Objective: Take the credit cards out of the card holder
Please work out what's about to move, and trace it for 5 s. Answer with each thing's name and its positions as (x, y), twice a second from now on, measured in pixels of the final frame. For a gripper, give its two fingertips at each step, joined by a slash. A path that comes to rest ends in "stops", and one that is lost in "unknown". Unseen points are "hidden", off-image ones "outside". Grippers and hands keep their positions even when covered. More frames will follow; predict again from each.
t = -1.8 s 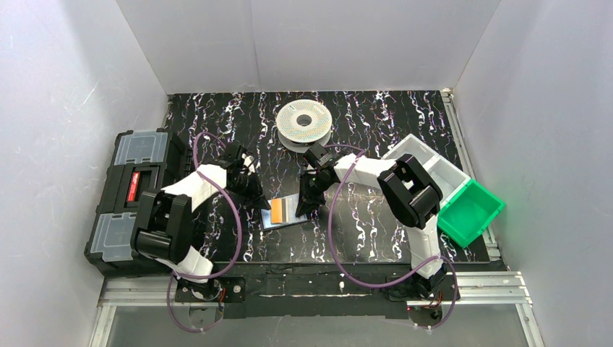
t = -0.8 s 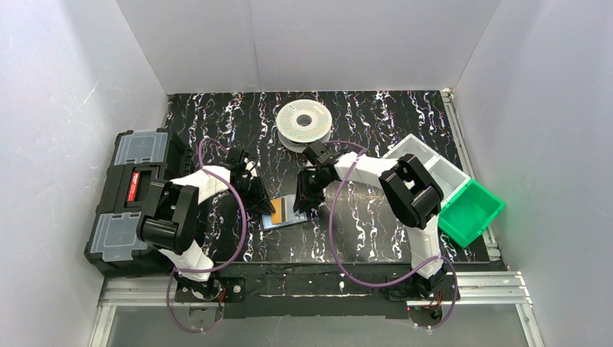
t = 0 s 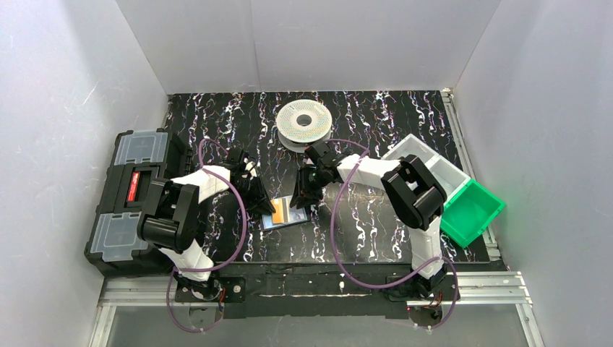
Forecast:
orange credit card: (281, 211) (280, 210) (274, 209) (266, 198) (286, 175) (309, 162) (314, 163) (342, 172) (401, 188) (459, 204) (463, 210)
robot's left gripper: (272, 213)/(274, 212) (274, 213)/(277, 212) (271, 210)/(271, 210) (264, 195)/(264, 195) (288, 171)/(288, 171) (307, 161)/(307, 161) (310, 164)/(310, 164) (297, 177)/(312, 167) (289, 194)/(310, 189) (291, 198)/(313, 193) (293, 200)/(314, 196)
robot's right gripper: (290, 205)/(296, 207) (290, 209)/(293, 210) (290, 209)/(293, 210) (288, 198)/(304, 202) (308, 174)/(322, 181) (311, 170)/(318, 176) (318, 169)/(318, 170) (336, 177)/(336, 177) (404, 191)/(404, 191) (459, 200)/(459, 200) (471, 207)/(471, 207)

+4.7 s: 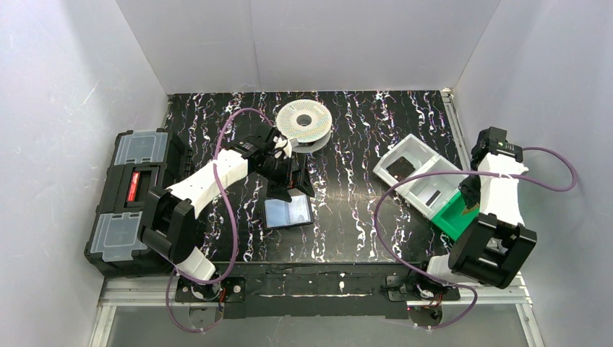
orange credit card: (469, 208) (459, 211) stops
robot's left gripper: (293, 199)/(314, 196) (293, 200)/(314, 196) (290, 200)/(313, 197) (289, 209)/(305, 210) (290, 211)/(303, 214) (293, 213)/(295, 214) (293, 214)/(293, 214) (293, 213)/(293, 213) (294, 213)/(294, 213) (294, 215)/(294, 215) (285, 209)/(289, 208)
robot's right gripper: (471, 207)/(471, 207) (464, 199)/(471, 207) (441, 177)/(457, 195) (385, 167)/(403, 181) (377, 174)/(394, 189) (362, 176)/(380, 188) (324, 192)/(336, 199) (301, 203)/(308, 206) (298, 207)/(304, 210) (298, 210)/(298, 210) (313, 203)/(313, 203)

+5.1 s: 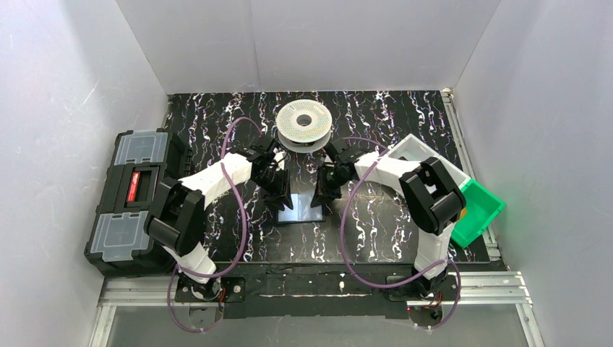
robot's left gripper: (286, 209)/(292, 208) (282, 207)/(283, 207) (276, 204)/(277, 204) (276, 205)/(277, 205) (287, 201)/(289, 201) (301, 205)/(307, 203) (305, 203)/(310, 201) (305, 204)/(309, 203) (304, 206)/(306, 204) (303, 206)/(304, 206) (300, 206)/(300, 206)
robot's right gripper: (311, 206)/(311, 206) (306, 201)/(308, 201) (288, 200)/(298, 203) (279, 197)/(295, 203) (301, 181)/(316, 187) (321, 201)/(324, 202) (323, 207)/(324, 207) (319, 206)/(320, 206) stops

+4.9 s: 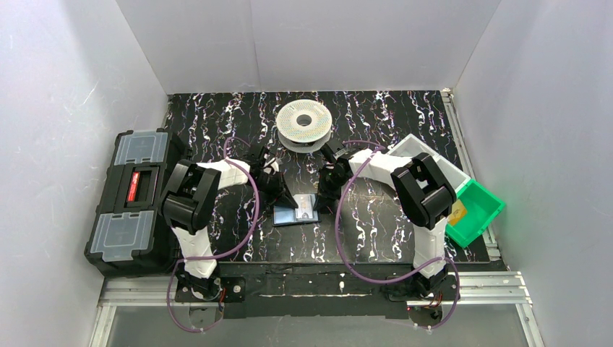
white credit card: (304, 207) (301, 207) (300, 207) (301, 207) (301, 207) (293, 207) (286, 207) (278, 204) (285, 187) (294, 161) (297, 155)
robot's left gripper: (297, 207)/(297, 207) (293, 207)/(293, 207) (292, 208)/(293, 208) (293, 209)/(295, 208) (293, 208)/(293, 208) (283, 207)/(283, 207) (277, 206)/(277, 206) (272, 199)/(272, 199) (282, 173)/(282, 173) (289, 153)/(289, 153) (289, 157)/(289, 157)
robot's right gripper: (315, 209)/(315, 209) (315, 209)/(315, 209) (315, 209)/(315, 209) (314, 209)/(314, 209) (314, 209)/(314, 209) (314, 209)/(314, 209) (313, 209)/(314, 209) (313, 205)/(315, 206) (299, 170)/(316, 180) (299, 154)/(303, 163) (299, 158)/(299, 158)

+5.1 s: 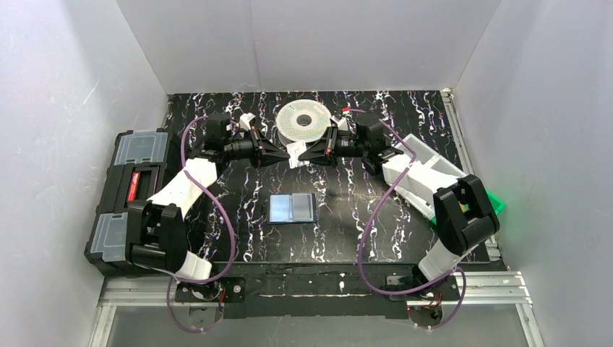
white credit card: (297, 155) (315, 165) (378, 184) (428, 195) stops
robot's left gripper: (289, 156)/(289, 156) (280, 170)/(293, 155) (278, 192)/(300, 186) (279, 191)/(301, 186) (279, 189)/(301, 185) (279, 189)/(301, 185) (278, 194)/(301, 191) (285, 199)/(311, 201) (296, 209)/(313, 214) (301, 210)/(306, 212) (300, 210)/(300, 210)
robot's right gripper: (299, 157)/(299, 157) (313, 172)/(313, 172) (381, 186)/(381, 186) (438, 192)/(438, 192) (439, 187)/(444, 191) (424, 168)/(442, 182) (398, 158)/(420, 177) (381, 161)/(402, 179) (377, 164)/(397, 181) (374, 166)/(394, 183) (359, 172)/(380, 187)

